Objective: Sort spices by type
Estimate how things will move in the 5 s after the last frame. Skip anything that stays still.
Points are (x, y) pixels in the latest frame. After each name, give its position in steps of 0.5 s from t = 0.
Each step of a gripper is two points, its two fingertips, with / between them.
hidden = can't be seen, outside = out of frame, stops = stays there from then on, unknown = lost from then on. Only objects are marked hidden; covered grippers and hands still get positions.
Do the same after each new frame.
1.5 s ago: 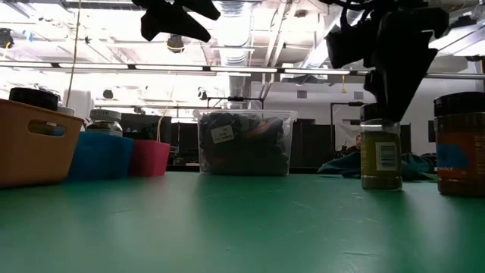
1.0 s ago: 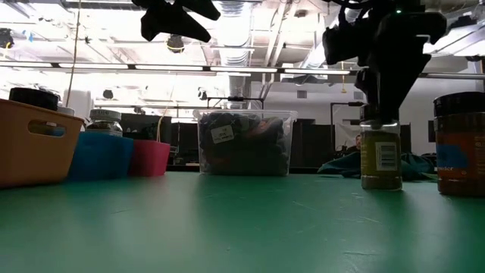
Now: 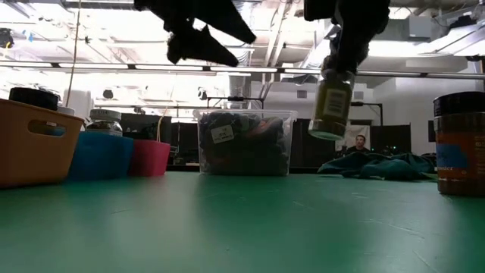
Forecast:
spice jar with olive-green label: (333, 99) (324, 91) (314, 83) (308, 79) (305, 76) (302, 73) (270, 61) (202, 35) (101, 9) (36, 2) (5, 4)
robot's left gripper: (236, 60)/(251, 38) (288, 49)/(309, 24) (286, 76)/(307, 57) (293, 93)/(314, 76) (303, 82)/(317, 70) (300, 81)/(312, 70) (280, 74)/(291, 63) (217, 40)/(223, 22) (107, 16)/outside (26, 14)/outside outside
robot's right gripper: (338, 73)/(334, 87) (325, 59)/(318, 74) (320, 56)/(314, 72) (317, 53)/(311, 70) (313, 51)/(308, 68) (311, 42)/(306, 66) (320, 19)/(312, 52) (320, 24)/(316, 53) (321, 21)/(317, 52) (314, 11)/(309, 44) (311, 17)/(307, 47)

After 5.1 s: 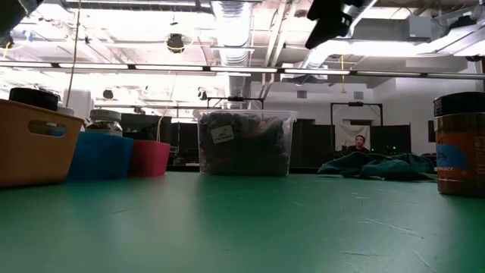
spice jar with olive-green label: (5, 6) (2, 8) (0, 9) hidden hidden hidden hidden (6, 70) (5, 92) (3, 113) (2, 135)
robot's left gripper: outside outside outside outside outside outside (10, 51)/outside (12, 65)/outside (19, 97)/outside (4, 118)/outside (6, 119)/outside
robot's right gripper: (307, 20)/(306, 49) (264, 17)/(276, 50) (227, 9)/(250, 54) outside/(209, 18) outside outside outside outside outside outside outside

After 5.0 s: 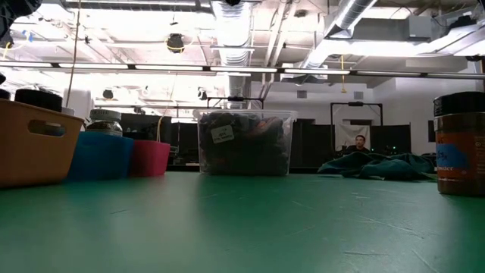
spice jar with orange and blue label: (464, 144) (464, 144) (464, 144) (464, 144) (464, 144) (464, 144) (464, 144) (465, 144) (462, 144) (441, 136) (367, 97)
robot's left gripper: (6, 119)/outside (9, 99)/outside (29, 50)/outside (73, 31)/(61, 4) outside outside outside outside outside outside (129, 22)/(128, 5)
robot's right gripper: outside outside outside/(185, 18) (327, 51)/(343, 69) (393, 69)/(397, 80) (431, 59)/(452, 75) (460, 90)/(476, 96) (474, 110)/outside (466, 125)/(473, 129) (442, 125)/(444, 130) (365, 98)/(377, 112)

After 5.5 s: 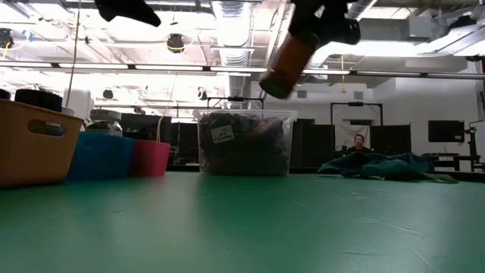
spice jar with orange and blue label: (292, 58) (233, 36) (186, 14) (186, 14) (186, 14) (171, 22) (139, 7) (122, 1) hidden hidden hidden
robot's left gripper: (158, 22)/outside (192, 26)/outside (193, 33)/(193, 2) (190, 35)/(189, 12) (189, 32)/(189, 15) (173, 45)/(172, 28) (142, 27)/(139, 7) (131, 6)/outside outside outside outside
robot's right gripper: (291, 36)/(304, 60) (238, 9)/(253, 37) outside/(206, 12) outside/(209, 13) outside/(203, 7) outside/(232, 16) outside/(214, 24) outside outside outside outside

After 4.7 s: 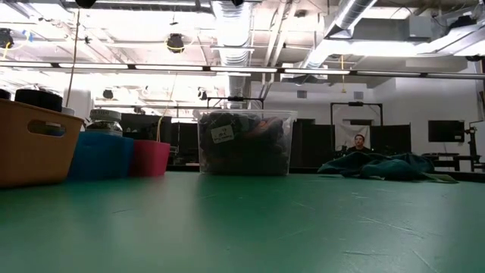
spice jar with orange and blue label: hidden hidden (105, 0) (56, 1) (18, 26) (12, 66) (8, 100) (4, 125) (1, 125) (0, 128) (0, 129)
robot's left gripper: outside outside outside outside (22, 41)/outside (20, 92)/outside (13, 114)/outside (8, 117)/outside outside (4, 65)/outside (62, 2)/outside
robot's right gripper: outside outside outside outside/(176, 10) outside/(190, 1) outside/(190, 1) outside/(190, 0) outside outside/(190, 0) outside/(193, 6) (261, 3)/(270, 41)

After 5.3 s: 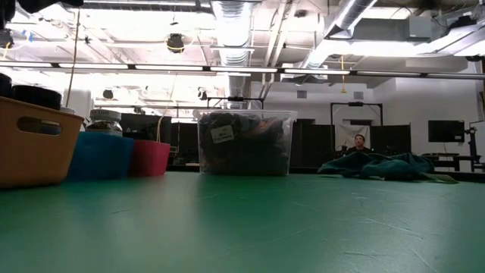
rectangular spice tin: hidden hidden hidden hidden hidden hidden hidden hidden hidden (370, 65) (246, 20)
robot's left gripper: outside (93, 6)/outside (101, 13)/outside (103, 13)/outside (102, 14)/outside (102, 13)/outside (99, 14)/outside (91, 14)/outside (93, 9)/outside (114, 8)/outside outside
robot's right gripper: outside/(405, 19) outside outside outside outside outside outside outside outside (472, 50)/(419, 82) outside/(238, 21)

